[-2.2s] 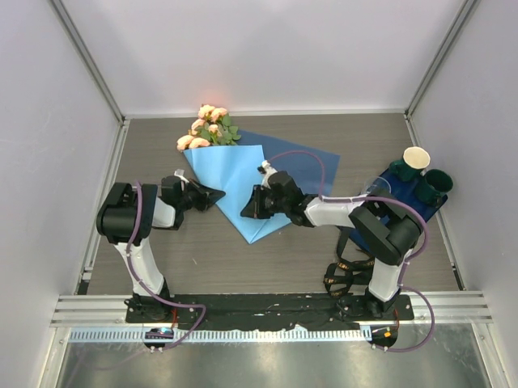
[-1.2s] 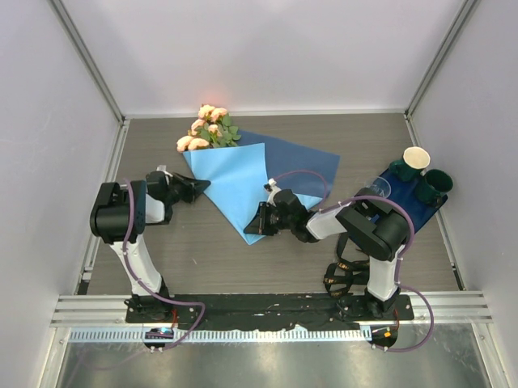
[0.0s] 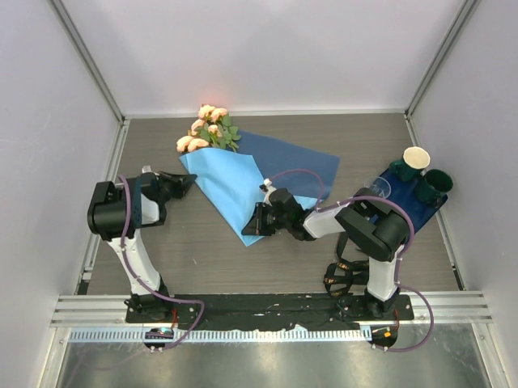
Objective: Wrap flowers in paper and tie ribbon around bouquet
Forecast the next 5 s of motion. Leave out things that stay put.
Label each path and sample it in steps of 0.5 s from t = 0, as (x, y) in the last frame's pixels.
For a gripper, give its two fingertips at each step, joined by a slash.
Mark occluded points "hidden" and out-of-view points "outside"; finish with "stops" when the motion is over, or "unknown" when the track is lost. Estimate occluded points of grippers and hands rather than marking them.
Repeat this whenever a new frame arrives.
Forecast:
robot's left gripper: (195, 175)/(195, 175) (187, 174)/(187, 174) (181, 164)/(181, 164) (166, 159)/(168, 153) (231, 204)/(232, 203) (231, 215)/(231, 214) (231, 215)/(232, 215) (231, 215)/(231, 215) (230, 211)/(234, 208) (243, 230)/(243, 230) (246, 230)/(247, 230)
robot's right gripper: (243, 233)/(243, 233) (242, 233)/(242, 233) (240, 233)/(240, 233) (240, 233)/(240, 233) (243, 234)/(243, 234) (231, 226)/(232, 226) (243, 241)/(244, 241) (251, 240)/(252, 240) (246, 232)/(246, 232) (254, 228)/(255, 228) (265, 220)/(265, 220)

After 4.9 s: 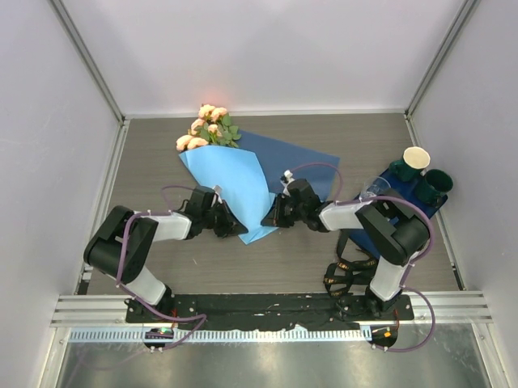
blue wrapping paper: (257, 178) (257, 178) (258, 178) (259, 177) (257, 177) (242, 180) (238, 181) (235, 182) (233, 182) (236, 181) (240, 179)
robot's left gripper: (246, 230)/(247, 230) (248, 229)/(251, 228) (262, 213)/(264, 212) (267, 216)/(268, 215) (267, 217)/(268, 216) (267, 217)/(268, 216) (264, 219)/(265, 218) (243, 218)/(245, 216) (202, 204)/(210, 192) (213, 196)/(221, 180) (215, 185)/(219, 177)
robot's right gripper: (264, 222)/(264, 222) (288, 201)/(299, 203) (310, 211)/(324, 218) (310, 203)/(318, 208) (315, 203)/(315, 203) (266, 194)/(266, 194) (258, 207)/(258, 207) (251, 217)/(251, 217) (244, 224)/(244, 224) (246, 214)/(246, 214) (243, 214)/(243, 214)

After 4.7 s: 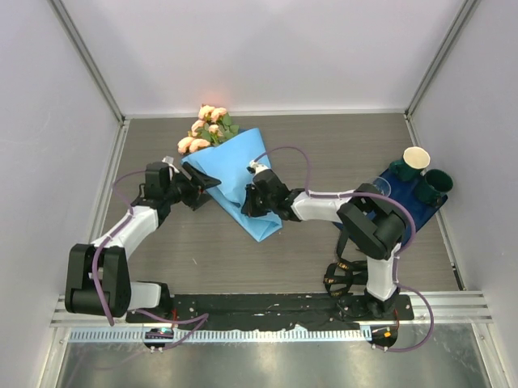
robot's left gripper: (212, 195)/(219, 181) (225, 181)/(227, 176) (234, 190)/(236, 187) (230, 205)/(231, 204) (228, 206)/(229, 204) (230, 184)/(231, 183) (224, 199)/(224, 199) (225, 199)/(225, 199) (224, 192)/(226, 189) (256, 192)/(256, 192) (249, 215)/(249, 215)
robot's right gripper: (243, 211)/(243, 211) (243, 214)/(243, 214) (242, 216)/(242, 216) (240, 217)/(246, 215) (238, 213)/(240, 213) (239, 216)/(239, 216) (252, 210)/(253, 211) (274, 226)/(274, 227) (258, 200)/(259, 200) (257, 218)/(257, 218) (269, 206)/(269, 206)

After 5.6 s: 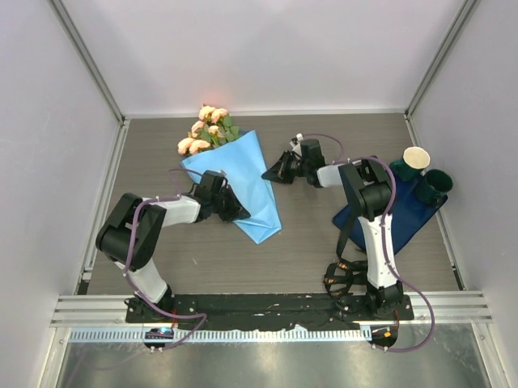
bunch of peach roses: (210, 132) (210, 132) (209, 132) (209, 133) (209, 133) (209, 133) (214, 131) (228, 128) stops
robot's left gripper: (249, 215)/(249, 215) (248, 216)/(249, 215) (248, 218)/(248, 218) (246, 205)/(255, 200) (246, 192)/(252, 187) (243, 223)/(244, 222) (244, 229)/(244, 228) (244, 228)/(245, 228) (237, 231)/(245, 223) (204, 206)/(217, 187) (225, 197)/(236, 183)
robot's right gripper: (264, 177)/(264, 177) (261, 149)/(261, 149) (260, 129)/(260, 129) (275, 133)/(280, 136) (263, 190)/(270, 191) (264, 206)/(265, 207) (269, 221)/(269, 222) (282, 236)/(282, 237) (288, 225)/(295, 226) (288, 218)/(297, 220) (291, 219)/(299, 220)

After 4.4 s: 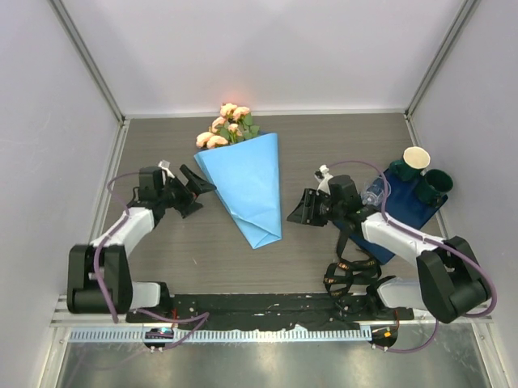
blue wrapping paper: (246, 181) (247, 182) (262, 174) (284, 149) (291, 142) stops
black ribbon with gold lettering: (349, 270) (349, 270) (349, 270) (349, 270) (349, 270) (349, 270) (319, 256) (255, 226) (265, 230) stops
robot's left gripper: (203, 205)/(215, 187) (221, 199)/(233, 184) (246, 190)/(248, 186) (287, 157)/(287, 153) (282, 169)/(281, 151) (259, 223)/(262, 207) (235, 217)/(248, 219) (154, 211)/(167, 223) (183, 226)/(209, 216) (186, 225)/(200, 201) (181, 211)/(182, 207)
robot's right gripper: (288, 219)/(297, 220) (290, 218)/(299, 219) (297, 218)/(305, 219) (321, 210)/(332, 212) (333, 211)/(348, 216) (338, 240)/(354, 247) (339, 233)/(341, 234) (175, 162)/(185, 162) (263, 206)/(283, 211) (288, 239)/(306, 236) (312, 233)/(312, 233)

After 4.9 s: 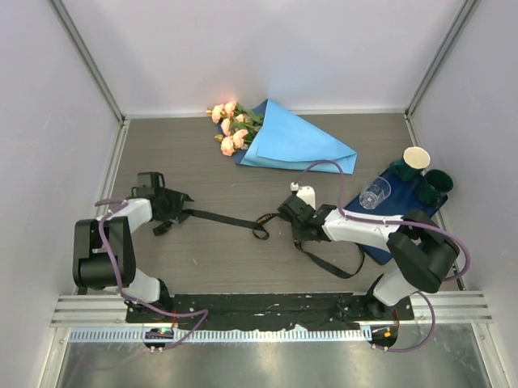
blue wrapping paper: (291, 143) (291, 143) (292, 143) (292, 143) (292, 142) (290, 140) (280, 145) (264, 162) (247, 182) (234, 199) (233, 209)
bunch of peach roses: (236, 127) (236, 127) (236, 127) (236, 127) (235, 127) (235, 126) (229, 125) (224, 127) (222, 131) (225, 137) (229, 144)
robot's left gripper: (188, 214)/(191, 202) (168, 223)/(174, 198) (238, 192)/(248, 173) (283, 169)/(289, 148) (283, 168)/(285, 147) (288, 153)/(288, 140) (281, 146)/(281, 146) (252, 165)/(252, 165) (232, 176)/(232, 176) (221, 191)/(221, 191) (220, 205)/(220, 205)
robot's right gripper: (302, 234)/(302, 234) (331, 227)/(343, 228) (324, 168)/(348, 176) (330, 121)/(349, 129) (336, 126)/(355, 133) (344, 116)/(363, 124) (338, 128)/(354, 138) (309, 152)/(325, 157) (299, 171)/(316, 174) (275, 190)/(292, 191) (260, 166)/(278, 168)

